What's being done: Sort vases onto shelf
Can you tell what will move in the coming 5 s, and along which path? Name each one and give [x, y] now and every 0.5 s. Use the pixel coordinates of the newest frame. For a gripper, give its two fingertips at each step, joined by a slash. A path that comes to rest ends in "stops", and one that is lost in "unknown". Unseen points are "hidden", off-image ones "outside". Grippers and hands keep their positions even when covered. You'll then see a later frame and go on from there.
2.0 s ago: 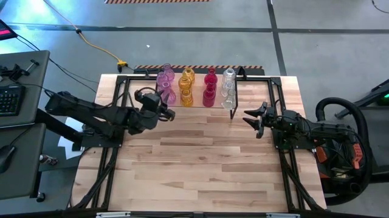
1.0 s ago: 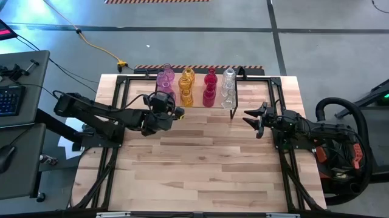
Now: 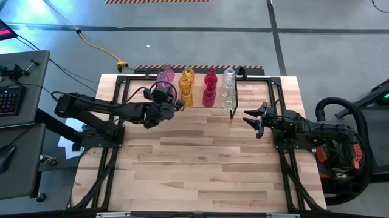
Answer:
robot's left gripper: [172, 86]/[172, 86] [170, 86]/[170, 86] [168, 87]/[168, 87] [168, 87]/[168, 87] [171, 81]/[171, 81] [165, 55]/[165, 55] [154, 33]/[154, 33] [145, 22]/[147, 24] [151, 17]/[152, 19] [157, 29]/[159, 30] [161, 46]/[163, 47]

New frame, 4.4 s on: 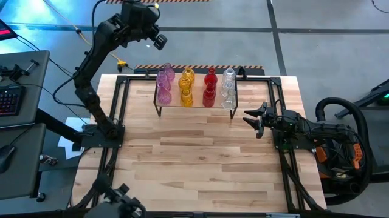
robot's left gripper: [157, 25]/[159, 26] [160, 43]/[162, 44] [163, 53]/[165, 54] [167, 56]/[168, 57] [166, 57]/[167, 58] [165, 59]/[167, 61] [163, 64]/[167, 67] [163, 63]/[166, 65] [164, 64]/[165, 64] [163, 63]/[163, 64] [166, 64]/[167, 65]

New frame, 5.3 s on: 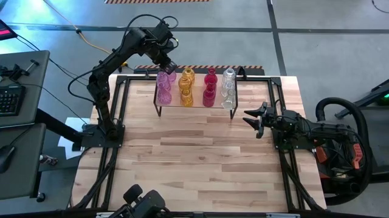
robot's left gripper: [166, 64]/[167, 65] [167, 65]/[168, 66] [166, 65]/[167, 66] [162, 64]/[162, 65] [162, 65]/[163, 66] [162, 65]/[163, 66] [162, 65]/[163, 66] [160, 64]/[163, 67] [160, 62]/[163, 65] [157, 57]/[160, 60] [151, 52]/[154, 55]

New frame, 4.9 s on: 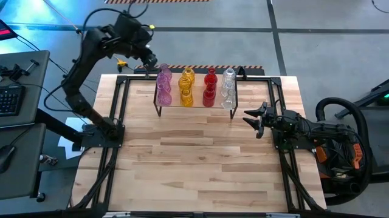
robot's left gripper: [152, 52]/[155, 55] [145, 58]/[148, 61] [139, 71]/[142, 75] [141, 84]/[143, 87] [147, 90]/[149, 93] [150, 95]/[151, 98] stops

